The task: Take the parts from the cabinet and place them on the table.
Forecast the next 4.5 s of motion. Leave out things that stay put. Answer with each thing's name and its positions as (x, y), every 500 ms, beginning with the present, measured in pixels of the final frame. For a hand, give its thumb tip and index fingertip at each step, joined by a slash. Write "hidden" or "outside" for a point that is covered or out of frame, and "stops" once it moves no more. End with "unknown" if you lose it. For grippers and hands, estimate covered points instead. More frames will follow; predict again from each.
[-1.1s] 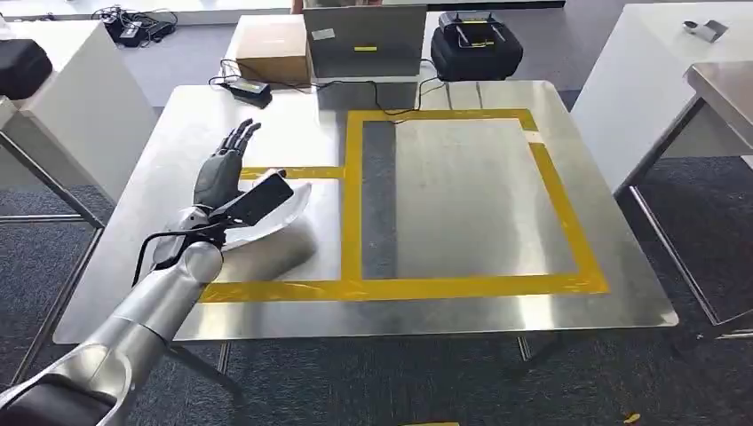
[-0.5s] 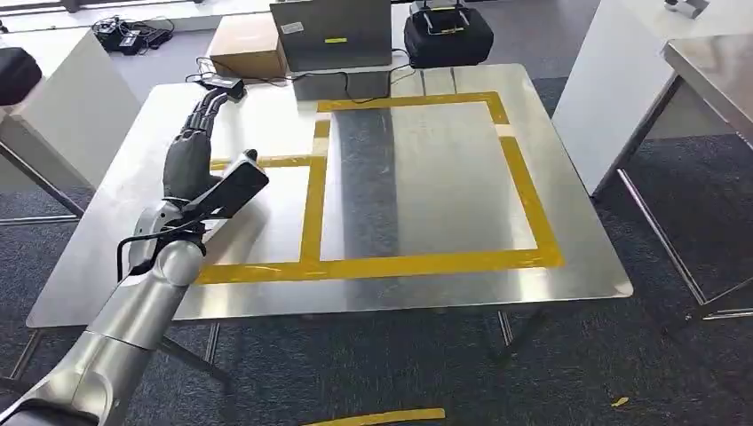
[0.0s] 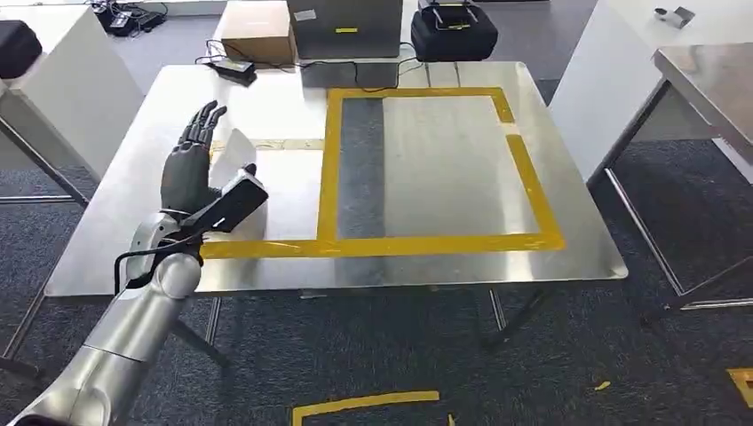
white curved plastic part: (233, 174) (240, 162) (245, 149) (242, 131) (249, 99) (251, 78) (250, 60) (254, 49) (259, 44) (264, 39)
left robot hand: (251, 167)/(226, 108) (243, 171)/(217, 112) (238, 175)/(211, 116) (239, 182)/(209, 124) (238, 193)/(209, 137) (236, 216)/(210, 167) (209, 314)/(197, 274) outside outside outside

